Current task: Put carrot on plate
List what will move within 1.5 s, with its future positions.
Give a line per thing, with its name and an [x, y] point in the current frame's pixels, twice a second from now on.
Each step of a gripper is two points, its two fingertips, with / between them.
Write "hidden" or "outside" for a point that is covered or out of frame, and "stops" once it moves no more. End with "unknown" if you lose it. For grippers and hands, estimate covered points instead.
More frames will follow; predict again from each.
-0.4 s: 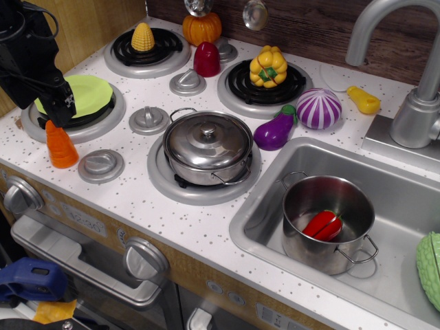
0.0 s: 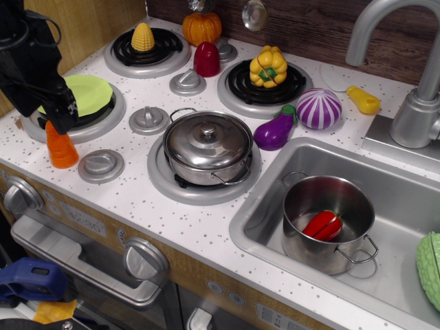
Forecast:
orange toy carrot: [60, 146] [60, 141] [55, 116] [51, 92]
black robot gripper: [27, 113]/[65, 131] [41, 129]/[75, 145] [41, 109]/[67, 121] [41, 89]/[58, 98]

